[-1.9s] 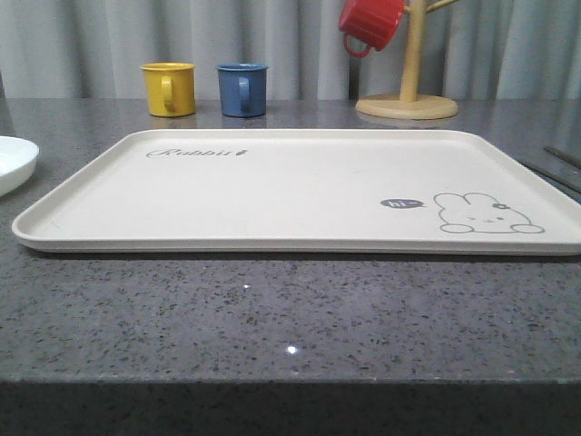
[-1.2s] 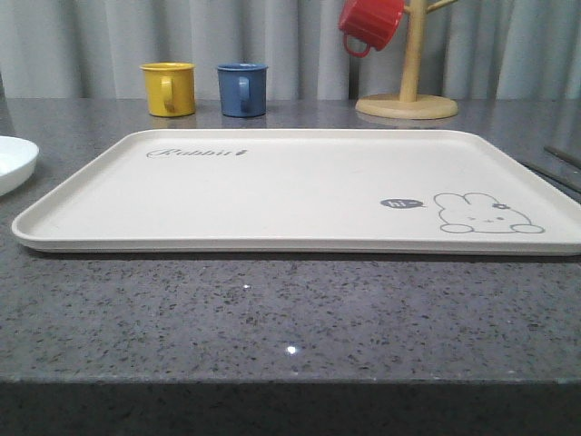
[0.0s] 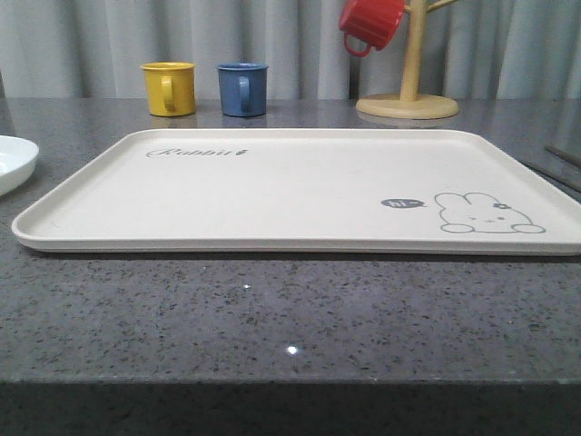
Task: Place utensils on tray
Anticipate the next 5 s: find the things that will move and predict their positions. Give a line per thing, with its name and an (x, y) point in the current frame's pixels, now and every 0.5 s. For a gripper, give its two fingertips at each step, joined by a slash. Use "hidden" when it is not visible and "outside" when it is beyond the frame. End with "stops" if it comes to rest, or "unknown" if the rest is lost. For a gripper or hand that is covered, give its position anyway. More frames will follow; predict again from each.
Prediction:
white plate: (15, 163) (15, 163) (15, 163) (15, 163) (15, 163) (16, 163) (19, 163) (57, 87) (103, 85) (155, 139) (198, 183)
robot's left gripper: outside outside outside outside outside outside outside outside (71, 75)/(72, 74) (122, 138)/(123, 138) (107, 142)/(133, 135)

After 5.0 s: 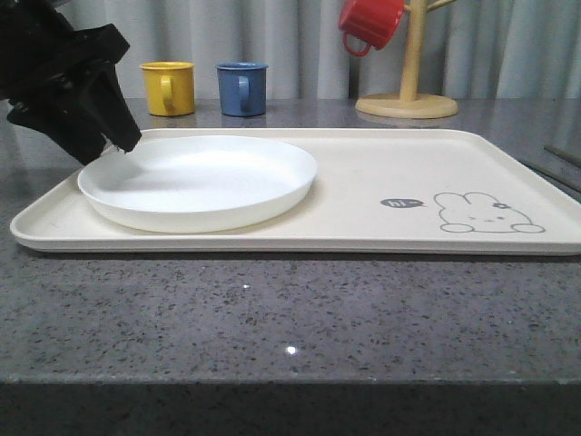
metal fork: (557, 179) (557, 179) (557, 179) (557, 179) (557, 179) (557, 179) (557, 179) (557, 179) (557, 179) (554, 157) (522, 95)
robot's left gripper: (106, 142)/(133, 135) (75, 18)/(104, 19) outside outside stops
robot's right gripper: outside outside outside outside outside outside outside outside outside outside (530, 83)/(538, 84)

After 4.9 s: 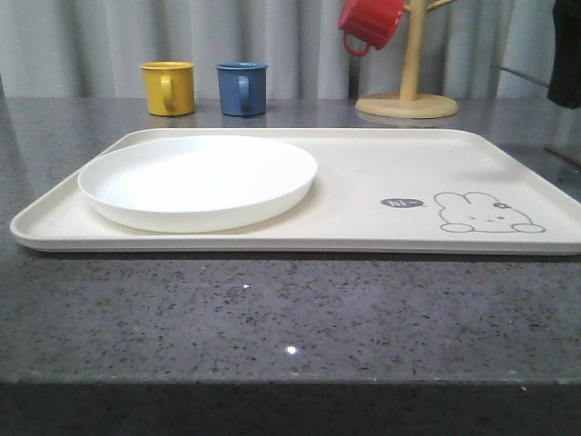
metal fork: (540, 83) (462, 135) (383, 187) (374, 188) stops
pair of metal chopsticks: (565, 156) (565, 156) (565, 156) (565, 156) (565, 156) (565, 156) (565, 156) (565, 156) (551, 156) (496, 170) (449, 186)
robot's right gripper: (569, 93)/(577, 94) (418, 137)/(426, 138) (378, 174)/(385, 176) (363, 170)/(388, 177) (493, 65)/(526, 62) outside outside outside outside (477, 151)/(494, 157) (454, 178)/(471, 185)

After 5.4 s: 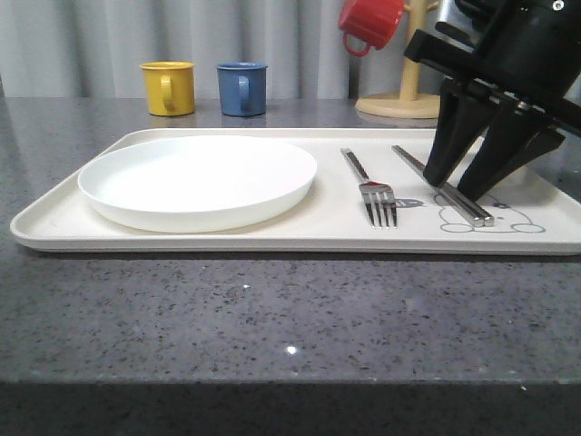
robot's right gripper: (438, 171)/(473, 187) outside outside outside outside outside (517, 101)/(525, 105) (490, 149)/(498, 153) (487, 166)/(507, 174) (498, 97)/(531, 111) outside

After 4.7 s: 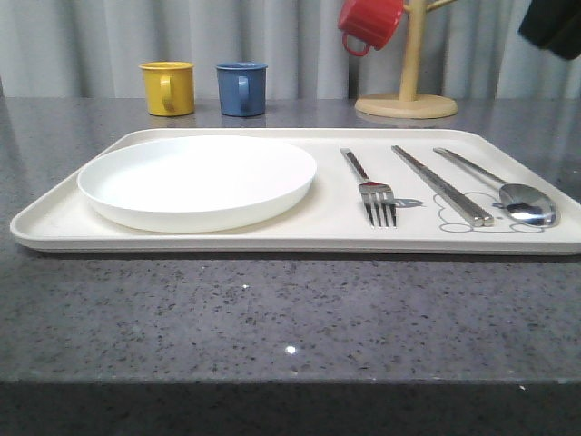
robot's right gripper: (550, 23)/outside outside outside outside outside outside outside outside outside outside outside

